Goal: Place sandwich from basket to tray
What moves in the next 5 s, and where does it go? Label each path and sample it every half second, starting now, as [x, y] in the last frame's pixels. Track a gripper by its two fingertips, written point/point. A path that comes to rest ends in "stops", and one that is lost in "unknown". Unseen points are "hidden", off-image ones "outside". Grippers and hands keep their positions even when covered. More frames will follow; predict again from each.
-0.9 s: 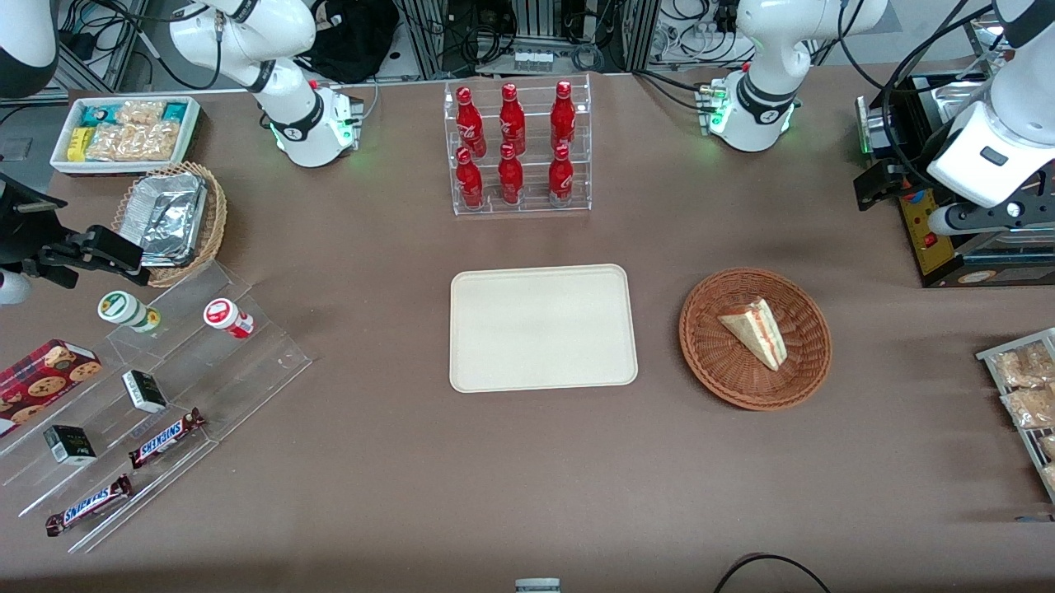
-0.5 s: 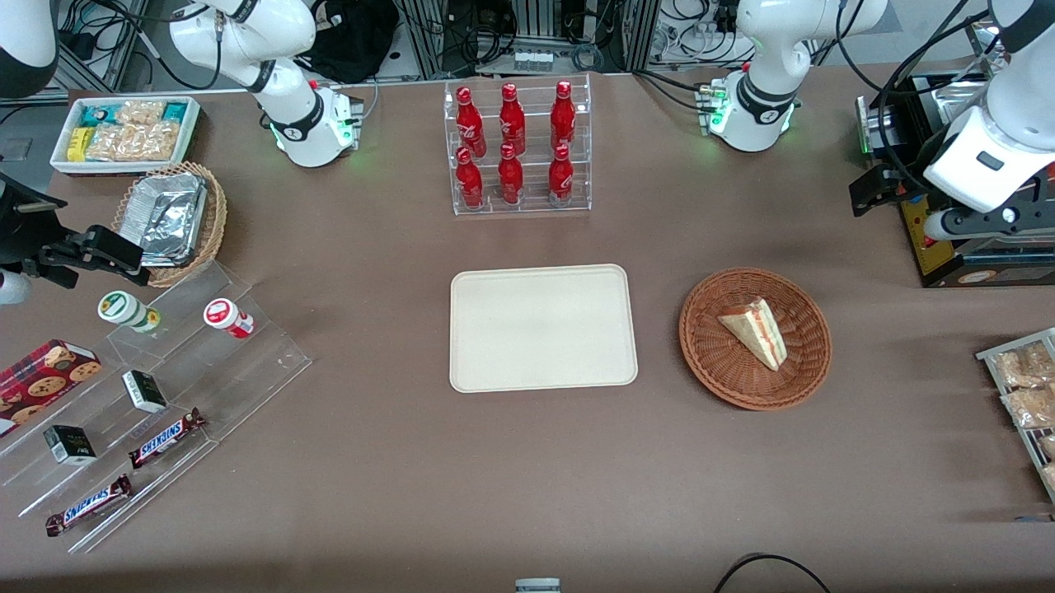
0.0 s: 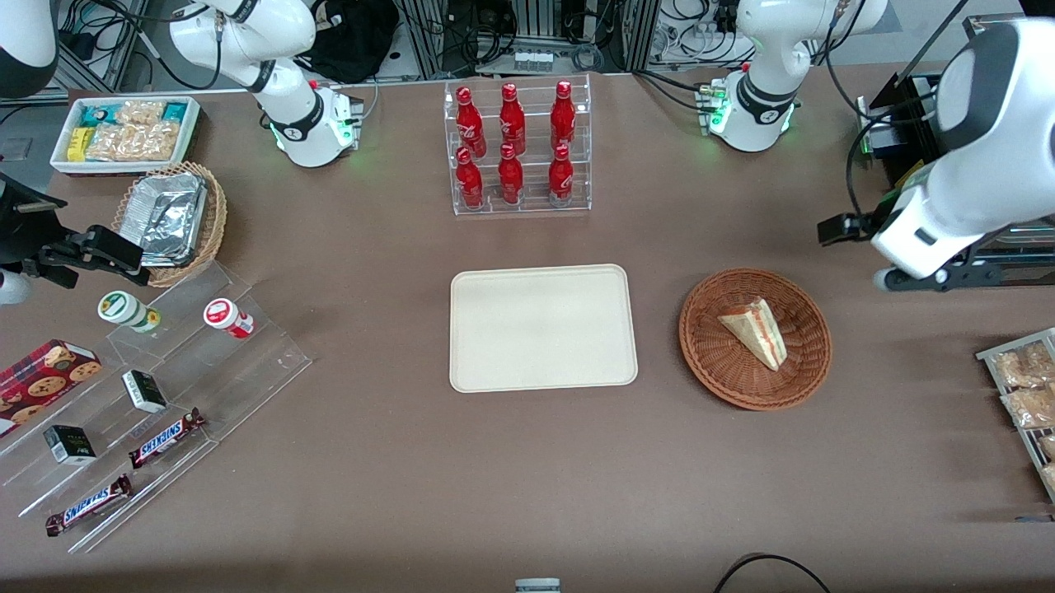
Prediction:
wrapped triangular sandwich: [755, 331] [755, 331] [755, 331] [755, 331] [755, 331] [755, 331] [755, 331] [755, 327] [713, 332] [640, 342] [570, 343]
gripper: [828, 239]/[890, 234] [798, 276]/[853, 273] [774, 303]/[823, 297] [760, 315]/[800, 293] [749, 327]/[776, 294] [743, 333]/[767, 300] [743, 328]/[757, 310] [752, 316]/[758, 311] [720, 304]/[726, 301] [639, 322]/[646, 320] [571, 323]/[578, 321]

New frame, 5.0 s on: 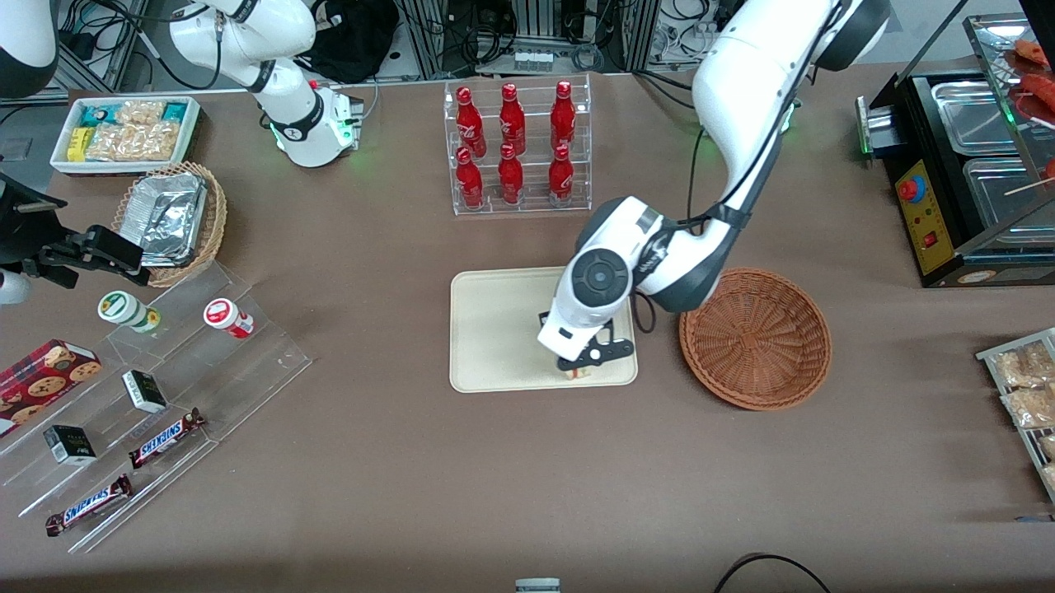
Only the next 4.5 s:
wrapped triangular sandwich: [570, 343] [547, 336] [532, 329] stops
gripper: [571, 323]/[578, 321] [543, 316]/[550, 314] [529, 310]/[536, 309] [528, 309]/[534, 307] [522, 318]/[557, 308] [565, 313]/[613, 295] [661, 319]/[711, 300] [727, 303]/[780, 288] [780, 272]/[837, 264] [826, 215]/[889, 213]

